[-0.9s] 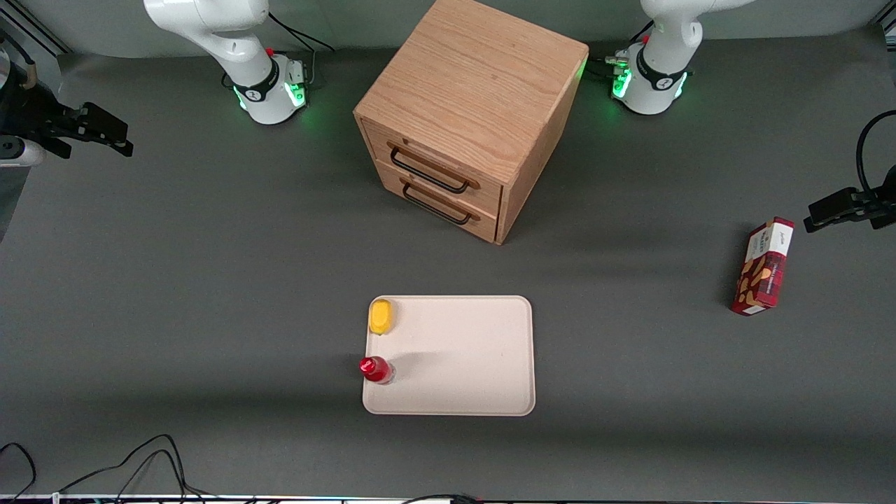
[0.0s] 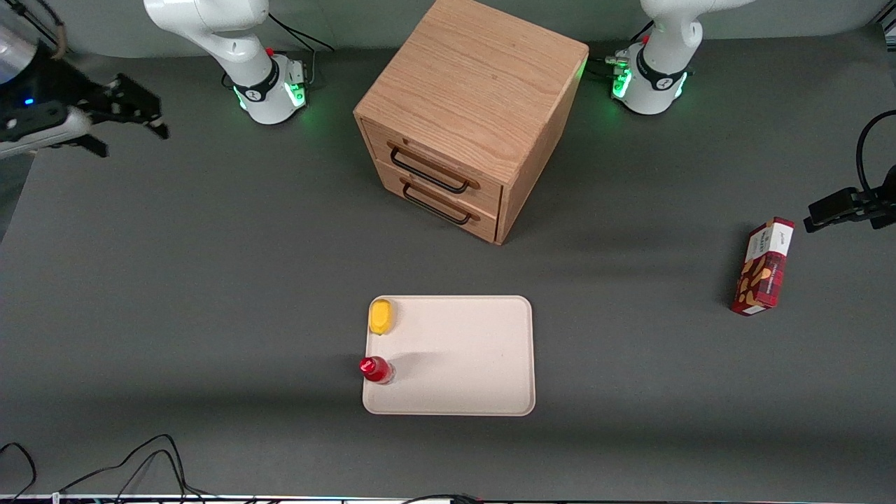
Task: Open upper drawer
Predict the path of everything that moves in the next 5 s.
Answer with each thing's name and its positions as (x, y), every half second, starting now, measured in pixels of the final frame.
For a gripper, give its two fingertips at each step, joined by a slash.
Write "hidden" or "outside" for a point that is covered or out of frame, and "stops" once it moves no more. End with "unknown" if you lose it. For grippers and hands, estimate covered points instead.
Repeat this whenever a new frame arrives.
wooden upper drawer with black handle: (459, 125) (459, 125) (459, 125) (459, 125) (459, 125) (459, 125) (448, 144) (434, 168) (421, 189) (412, 203) (406, 212)
gripper: (115, 152)/(170, 133) (233, 162)/(270, 121) (345, 185)/(367, 140) (389, 207)/(410, 169) (407, 202)/(428, 165) (406, 206)/(427, 170) (398, 233)/(420, 198) (378, 260)/(402, 226) (358, 282)/(383, 250) (340, 292)/(364, 259) (333, 304)/(358, 271)

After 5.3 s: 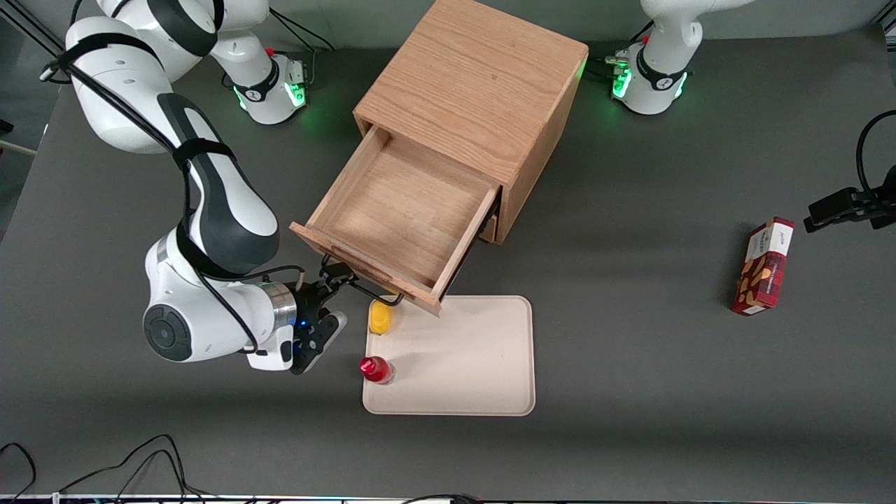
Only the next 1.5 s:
gripper: (331, 311)/(356, 279) (282, 314)/(315, 273) (128, 234)/(180, 195) (94, 143)/(154, 128)

